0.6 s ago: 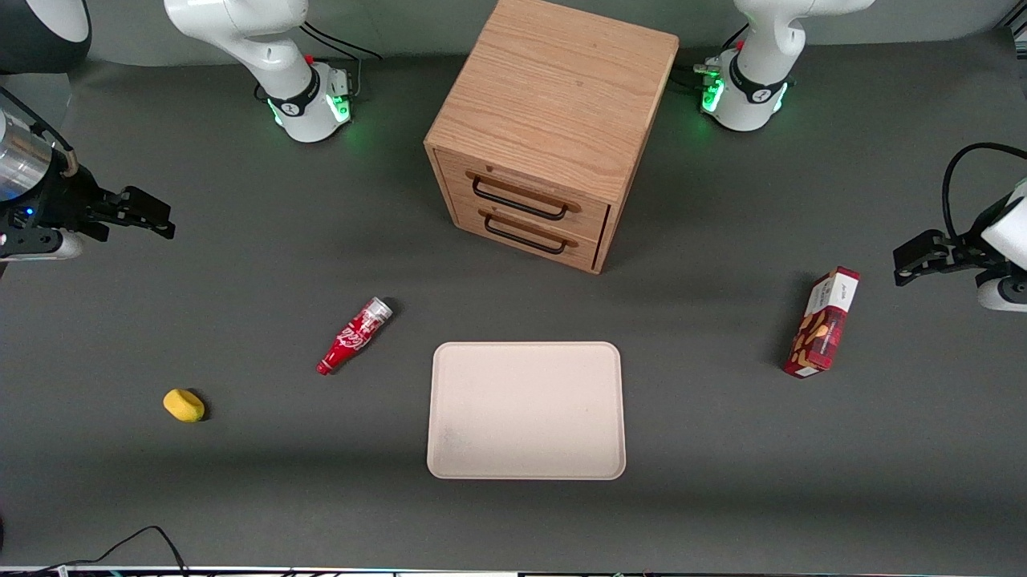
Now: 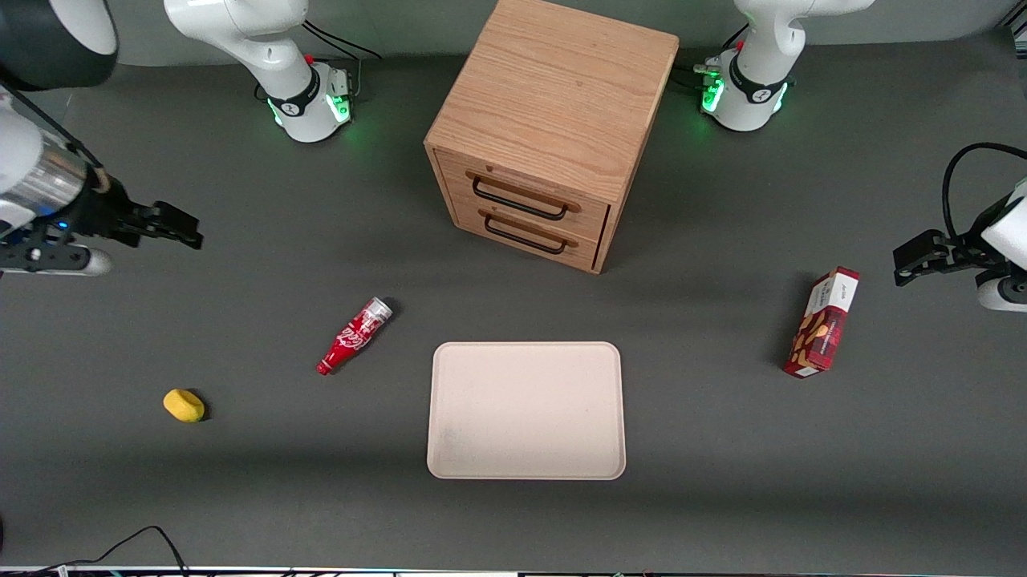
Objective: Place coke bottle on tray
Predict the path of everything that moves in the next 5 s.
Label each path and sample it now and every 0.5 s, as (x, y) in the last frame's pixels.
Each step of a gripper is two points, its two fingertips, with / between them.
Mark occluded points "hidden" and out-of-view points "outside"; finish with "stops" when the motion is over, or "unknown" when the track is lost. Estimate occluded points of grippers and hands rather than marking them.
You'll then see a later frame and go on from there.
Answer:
red coke bottle: (356, 335) (356, 335) (356, 335) (356, 335) (353, 333) (347, 348) (391, 369) (434, 390) (445, 395) stops
gripper: (145, 243)/(202, 245) (256, 277)/(300, 297) (325, 302)/(356, 328) (346, 312)/(373, 338) (353, 319)/(371, 337) (348, 336)/(364, 351) (362, 358)/(385, 371) (425, 380)/(450, 380) (444, 387)/(468, 386) (445, 385)/(468, 384) (431, 392)/(472, 388)

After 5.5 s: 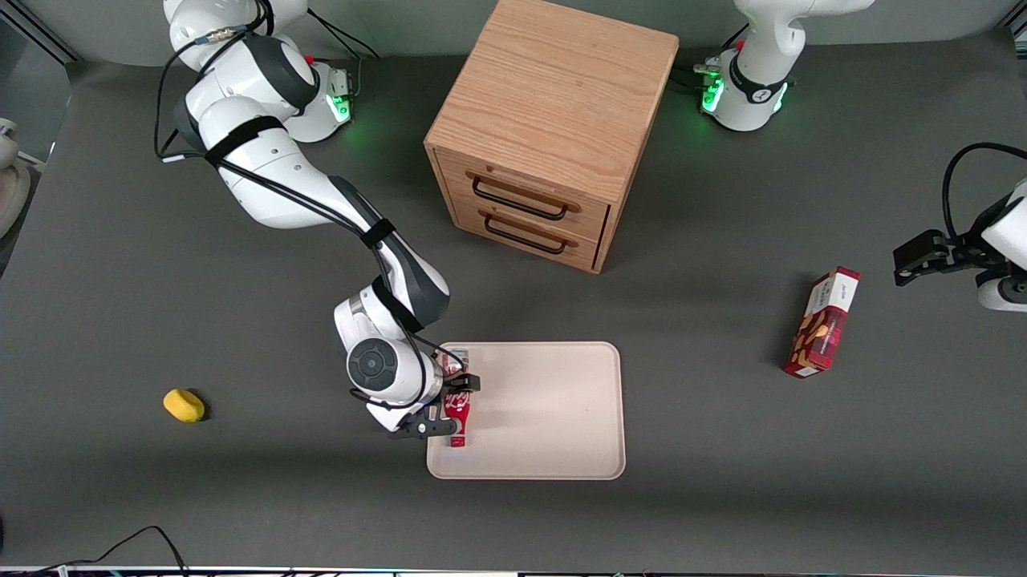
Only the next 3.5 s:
gripper: (429, 393)/(470, 389) (428, 393)/(470, 389) (429, 396)/(472, 391) (414, 395)/(459, 391) (312, 380)/(363, 382) (211, 333)/(262, 339) (159, 268)/(211, 271) unknown

